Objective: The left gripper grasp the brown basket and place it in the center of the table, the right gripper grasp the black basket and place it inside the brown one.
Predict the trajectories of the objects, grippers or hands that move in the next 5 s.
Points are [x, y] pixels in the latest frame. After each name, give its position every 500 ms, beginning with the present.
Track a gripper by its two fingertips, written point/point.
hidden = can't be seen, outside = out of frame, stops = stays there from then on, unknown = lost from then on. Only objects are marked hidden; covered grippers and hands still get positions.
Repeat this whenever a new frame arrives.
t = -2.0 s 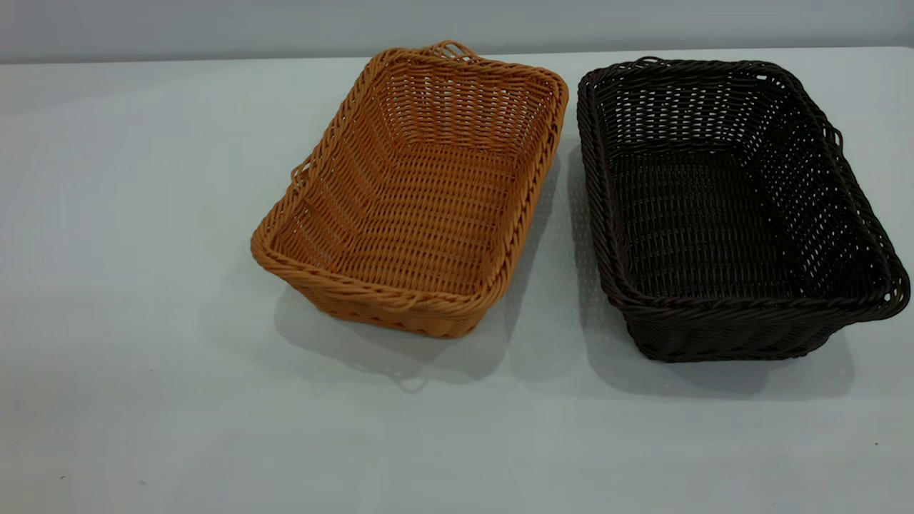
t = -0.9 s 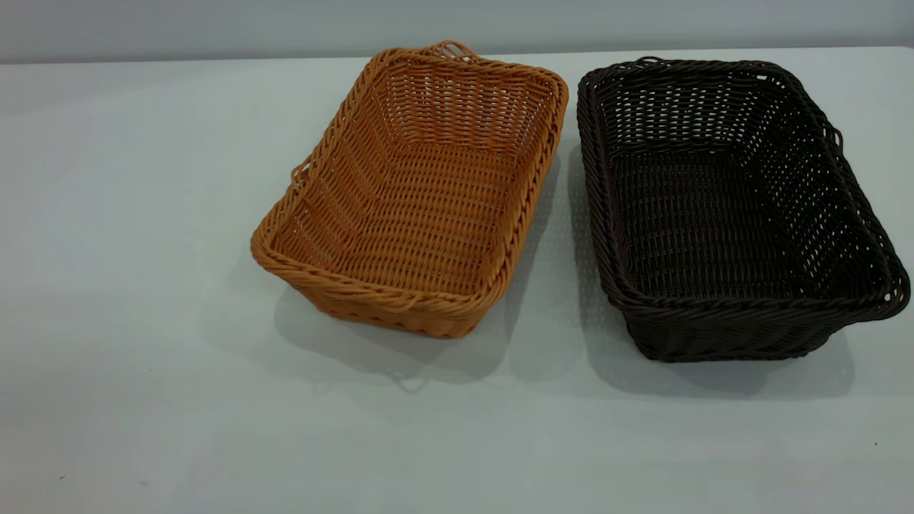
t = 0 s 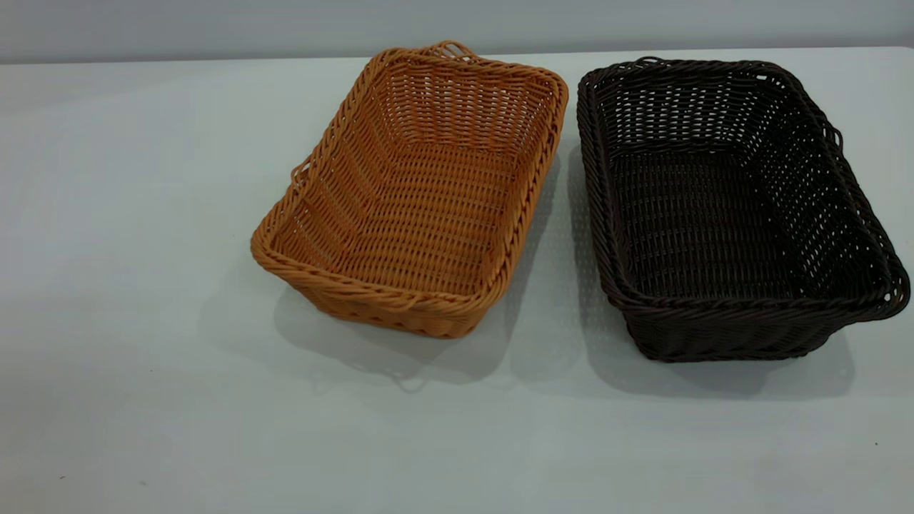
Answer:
brown wicker basket: [416, 193] [416, 193] [416, 193] [416, 193] [416, 193] [416, 193] [416, 193] [416, 193] [414, 193] [413, 194] [382, 192]
black wicker basket: [733, 208] [733, 208] [733, 208] [733, 208] [733, 208] [733, 208] [733, 208] [733, 208] [736, 197] [740, 182] [737, 65]
robot's left gripper: outside outside outside outside outside/[11, 28] [174, 63]/[229, 65] [316, 132]/[362, 137] [341, 190]/[380, 196] [347, 192]/[374, 195] [354, 188]/[361, 189] [325, 147]/[329, 152]
robot's right gripper: outside outside [783, 173]/[857, 241] [593, 260]/[642, 339] [693, 276]/[731, 345] [729, 317]/[764, 379] [731, 317]/[764, 379] [757, 318]/[785, 368] [763, 343]/[780, 374] [803, 305]/[808, 314] [840, 97]/[847, 104]

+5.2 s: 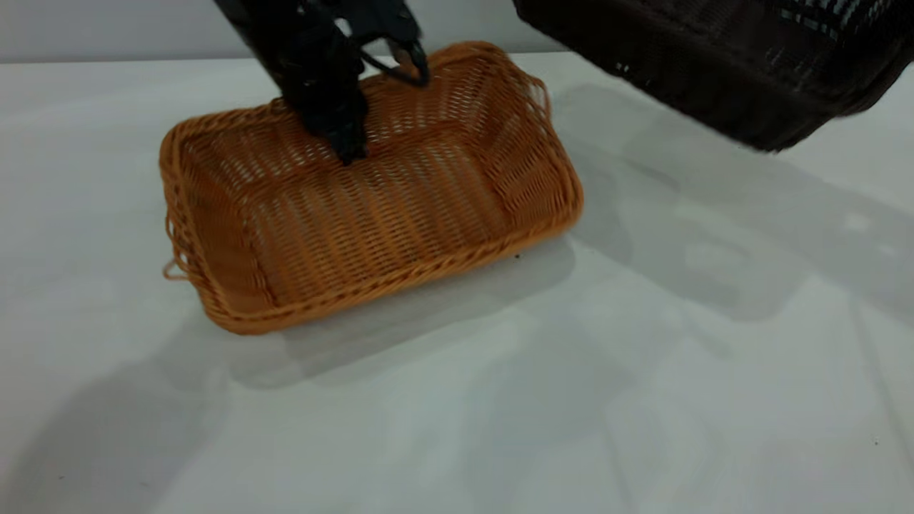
brown wicker basket: [371, 191] [411, 206] [428, 219] [433, 224] [433, 224] [433, 224] [434, 225] [441, 227] stops
black wicker basket: [735, 26] [739, 6] [735, 5] [761, 4] [715, 18] [505, 89] [431, 156] [441, 185] stops
robot's left gripper: [350, 136]/[353, 142] [447, 147]/[446, 154] [456, 147]/[455, 172] [458, 87]/[463, 140] outside outside outside outside outside outside outside
robot's right gripper: [863, 49]/[870, 56] outside outside outside outside [594, 129]/[603, 133] [614, 143]/[622, 146] [605, 172]/[622, 178] [590, 156]/[654, 171] outside outside

